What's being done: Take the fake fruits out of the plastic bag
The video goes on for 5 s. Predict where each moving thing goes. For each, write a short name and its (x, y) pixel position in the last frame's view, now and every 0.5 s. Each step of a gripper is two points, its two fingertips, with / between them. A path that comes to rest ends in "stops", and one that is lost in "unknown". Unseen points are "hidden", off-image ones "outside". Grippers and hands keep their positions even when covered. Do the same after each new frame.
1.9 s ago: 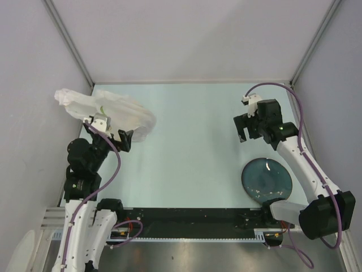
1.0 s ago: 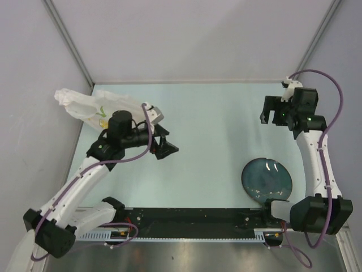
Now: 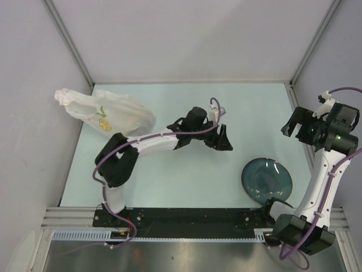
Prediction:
dark teal plate: (267, 181) (267, 181) (267, 181) (261, 182) (234, 173) (209, 171) (196, 169) (190, 173) stops
robot's left gripper: (225, 145)/(233, 149) (242, 165)/(250, 170) (246, 170)/(252, 174) (251, 170)/(251, 170) (215, 160)/(215, 160) (187, 160)/(187, 160) (178, 160)/(178, 160) (173, 164)/(173, 164) (165, 150)/(174, 154) (91, 93)/(113, 95) (50, 110)/(73, 102)
robot's right gripper: (283, 129)/(304, 137) (282, 129)/(302, 138) (281, 129)/(299, 137) (278, 131)/(296, 139) (267, 127)/(285, 132) (255, 125)/(272, 128) (238, 124)/(254, 124) (215, 122)/(229, 115) (209, 114)/(223, 106) (160, 93)/(174, 80) (115, 102)/(128, 87)

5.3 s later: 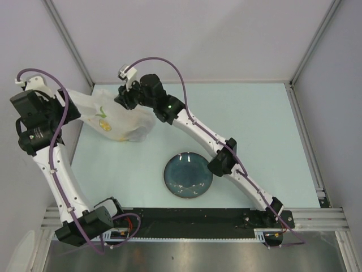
white plastic bag: (111, 114) (116, 115) (124, 115) (127, 112) (131, 116) (137, 116) (155, 108) (179, 101) (201, 101) (213, 102) (215, 104)
robot's left gripper: (53, 116)/(75, 107) (66, 108)/(88, 104) (85, 61)/(108, 67) (67, 65)/(91, 79) (96, 87)/(113, 101) (95, 80)/(96, 81) (159, 88)/(159, 88) (175, 45)/(175, 45) (182, 78)/(182, 78) (179, 112)/(179, 112) (188, 107)/(188, 107)
robot's right gripper: (115, 100)/(118, 96) (150, 90)/(150, 90) (169, 104)/(169, 104) (175, 99)/(175, 99) (174, 100)/(174, 100) (176, 101)/(176, 101) (204, 77)/(204, 77) (236, 45)/(236, 45) (256, 63)/(256, 63) (242, 111)/(251, 109) (212, 114)/(217, 111)

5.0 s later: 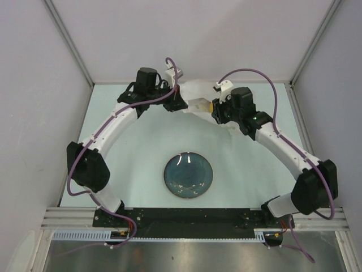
white plastic bag: (215, 104) (223, 97) (235, 90) (248, 113) (241, 122) (247, 117) (257, 112) (257, 113) (256, 113) (255, 111) (255, 110)
red dragon fruit: hidden (214, 94) (225, 92) (247, 110) hidden hidden (248, 115) (247, 115) stops
round yellow fruit: (214, 107) hidden hidden hidden (254, 133) (258, 128) (262, 122) hidden hidden (253, 129) hidden
robot's left gripper: (188, 106)/(188, 106) (188, 104)/(188, 104) (205, 71)/(205, 71) (209, 104)/(209, 104) (210, 104)/(212, 107) (199, 80)/(211, 94) (217, 84)/(225, 100) (235, 89)/(239, 109) (225, 90)/(225, 90) (230, 91)/(230, 91) (221, 103)/(221, 103)
robot's right gripper: (212, 114)/(217, 112) (236, 110)/(241, 109) (284, 70)/(292, 70) (282, 122)/(291, 123) (249, 133)/(260, 131) (240, 111)/(253, 108) (242, 90)/(255, 88) (246, 93)/(260, 92) (246, 100)/(249, 98) (238, 110)/(239, 109) (252, 107)/(257, 105)

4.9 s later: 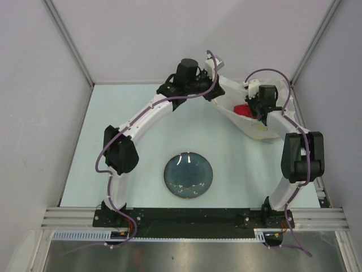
white plastic bag: (255, 109) (255, 112) (250, 119) (251, 117) (251, 116) (250, 115) (251, 113) (252, 111) (250, 111) (249, 112) (246, 114)
red dragon fruit: (246, 112) (245, 114) (241, 115) (244, 114) (244, 112) (240, 110) (236, 109) (239, 102) (247, 84) (254, 61) (235, 79)
round yellow fruit: hidden hidden (243, 134) hidden hidden (243, 120) hidden (245, 120) (244, 120) (241, 121) (242, 123)
robot's left gripper: (225, 93)/(225, 93) (216, 112)/(216, 112) (216, 111)/(216, 111) (217, 111)/(217, 111) (217, 111)/(217, 111) (217, 110)/(217, 110) (215, 103)/(215, 103) (212, 94)/(212, 94) (213, 95)/(213, 95) (215, 97)/(215, 97) (205, 75)/(217, 90)
robot's right gripper: (252, 108)/(254, 107) (239, 118)/(255, 110) (238, 139)/(253, 130) (251, 119)/(267, 111) (249, 120)/(259, 112) (245, 115)/(248, 113) (240, 125)/(243, 122) (245, 116)/(248, 113) (251, 99)/(255, 98) (251, 75)/(253, 76) (242, 85)/(246, 83)

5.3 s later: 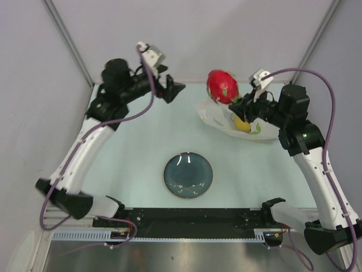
white plastic bag: (245, 115) (244, 114) (244, 114) (244, 114) (244, 114) (244, 114) (244, 114) (244, 116) (242, 116) (222, 107) (208, 113)
red dragon fruit: (224, 88) (191, 134) (187, 161) (187, 163) (187, 163) (189, 163) stops
round yellow fruit: (242, 124) hidden (242, 124) (242, 124) (242, 124) (242, 124) (242, 124) (241, 124) (240, 122) (217, 110) (207, 111)
robot's left gripper: (169, 68)/(186, 85) (124, 118)/(144, 130) (112, 121)/(132, 128) (115, 120)/(134, 127) (117, 121)/(136, 128) (122, 121)/(139, 128) (165, 98)/(177, 113) (207, 98)/(216, 113) (212, 98)/(212, 98) (184, 69)/(184, 69) (180, 109)/(180, 109)
robot's right gripper: (230, 105)/(234, 102) (205, 144)/(206, 139) (199, 167)/(200, 162) (200, 168)/(200, 163) (198, 170)/(200, 153) (203, 169)/(206, 148) (235, 108)/(244, 101) (238, 116)/(245, 112) (241, 126)/(246, 124) (239, 97)/(245, 94) (222, 130)/(228, 127)

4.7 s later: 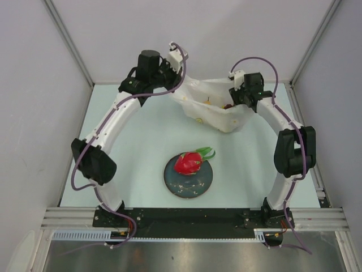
white plastic bag: (214, 104) (205, 117) (205, 117) (204, 115) (205, 116) (206, 111) stops
round yellow fruit: (208, 106) (206, 113) (204, 112) (203, 114) (206, 115) (210, 114) (196, 145) (183, 179) (179, 185) (177, 182) (175, 179)
robot's left gripper: (182, 80)/(182, 80) (182, 109)/(182, 109) (184, 108)/(184, 108) (186, 110)/(186, 110) (187, 111)/(187, 111) (187, 106)/(187, 106) (172, 90)/(187, 102) (120, 95)/(141, 109) (115, 120)/(135, 134) (119, 121)/(138, 136) (120, 123)/(139, 138)
robot's right gripper: (234, 105)/(240, 102) (219, 128)/(226, 123) (203, 120)/(217, 115) (195, 111)/(208, 108) (198, 115)/(209, 112) (199, 113)/(209, 107) (200, 143)/(204, 128) (183, 197)/(177, 180) (172, 194)/(172, 177) (171, 189)/(172, 173) (167, 185)/(169, 169)

